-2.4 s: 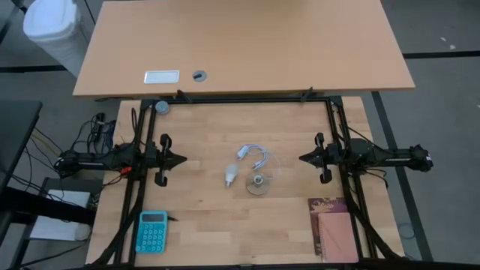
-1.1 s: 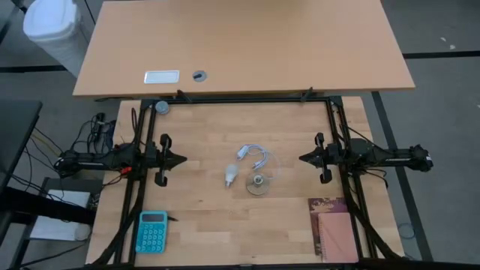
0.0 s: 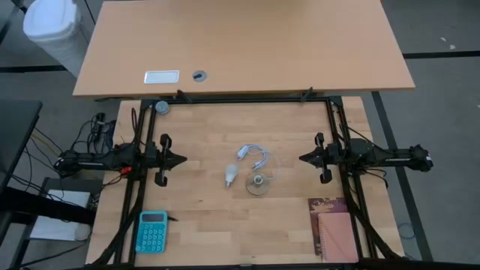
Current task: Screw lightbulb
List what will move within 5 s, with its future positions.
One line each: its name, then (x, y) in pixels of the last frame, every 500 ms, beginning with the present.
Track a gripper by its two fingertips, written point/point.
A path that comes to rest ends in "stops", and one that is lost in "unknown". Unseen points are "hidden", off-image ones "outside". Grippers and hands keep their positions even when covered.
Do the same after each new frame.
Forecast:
robot's left gripper: (187, 160)/(187, 160) (187, 160)/(187, 160) (186, 159)/(186, 159) (181, 152)/(181, 152) (188, 152)/(188, 152) (215, 152)/(215, 152) (228, 158)/(229, 162) (229, 161)/(233, 170) (222, 174)/(227, 182) (222, 176)/(229, 182) (225, 175)/(234, 180)
robot's right gripper: (299, 158)/(299, 157) (299, 158)/(299, 157) (299, 158)/(299, 157) (299, 157)/(299, 157) (300, 156)/(300, 156) (297, 154)/(297, 153) (284, 153)/(284, 150) (276, 154)/(277, 149) stops

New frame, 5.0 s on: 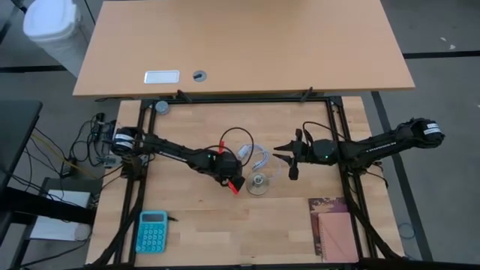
white lightbulb: hidden hidden hidden hidden hidden hidden (258, 159) (259, 167) (260, 173) stops
robot's left gripper: (225, 175)/(234, 180) (224, 171)/(230, 177) (223, 168)/(227, 174) (226, 166)/(229, 173) (226, 166)/(228, 171) (238, 149)/(240, 155) (255, 156)/(255, 163) (258, 169)/(258, 175) (264, 173)/(265, 180) stops
robot's right gripper: (273, 154)/(273, 149) (273, 154)/(273, 149) (273, 154)/(273, 149) (273, 154)/(273, 149) (273, 154)/(274, 150) (274, 153)/(274, 148) (280, 158)/(280, 153) (272, 165)/(272, 160) (272, 168)/(273, 163) (272, 169)/(272, 163) (271, 176)/(271, 170)

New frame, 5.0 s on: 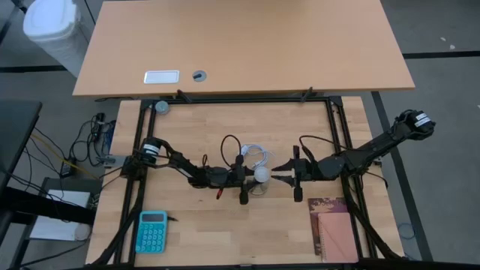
robot's right gripper: (271, 176)/(271, 170) (267, 178)/(267, 166) (263, 180)/(262, 165) (258, 183)/(256, 169) (262, 181)/(259, 167) (263, 182)/(260, 168) (265, 184)/(260, 168) (265, 184)/(257, 168) stops

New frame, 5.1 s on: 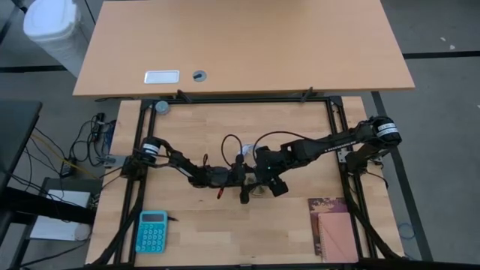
white lightbulb: hidden (269, 175) (269, 174) (268, 173) (269, 173) (271, 168) (273, 165) (265, 167) (264, 164) (263, 162) (259, 165)
robot's left gripper: (262, 173)/(263, 183) (261, 172)/(263, 182) (262, 172)/(263, 182) (262, 172)/(263, 182) (262, 171)/(264, 181) (261, 163)/(264, 173) (260, 164)/(263, 175) (246, 158)/(248, 169) (244, 150)/(244, 161) (244, 151)/(247, 163) (244, 160)/(246, 170)
robot's right gripper: (262, 184)/(256, 170) (276, 184)/(273, 169) (269, 184)/(267, 169) (267, 181)/(265, 170) (267, 177)/(266, 169) (269, 172)/(268, 164) (268, 170)/(268, 162) (269, 166)/(268, 159) (270, 160)/(268, 155) (267, 160)/(266, 154) (260, 169)/(262, 161)

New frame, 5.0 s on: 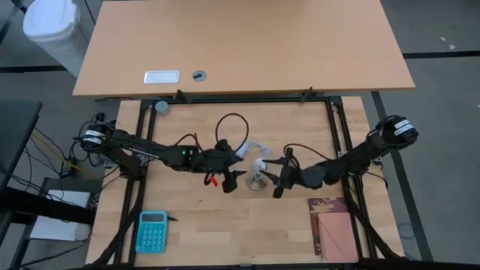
white lightbulb: (259, 165) (258, 159) (254, 156) (255, 155) (256, 156) (257, 154) (259, 153) (253, 153) (253, 160) (264, 160) (267, 163)
robot's left gripper: (244, 160)/(246, 170) (250, 153)/(254, 163) (249, 149)/(254, 159) (246, 146)/(252, 156) (247, 149)/(251, 158) (246, 151)/(249, 156) (251, 151)/(253, 157) (244, 152)/(245, 158) (243, 158)/(243, 164) (255, 159)/(255, 165) (256, 160)/(255, 166)
robot's right gripper: (260, 169)/(262, 161) (257, 158)/(259, 151) (251, 154)/(253, 147) (249, 156)/(250, 149) (249, 161)/(250, 154) (250, 160)/(252, 153) (263, 173)/(266, 164) (276, 178)/(278, 170) (275, 172)/(277, 162) (284, 172)/(283, 155) (280, 168)/(278, 151)

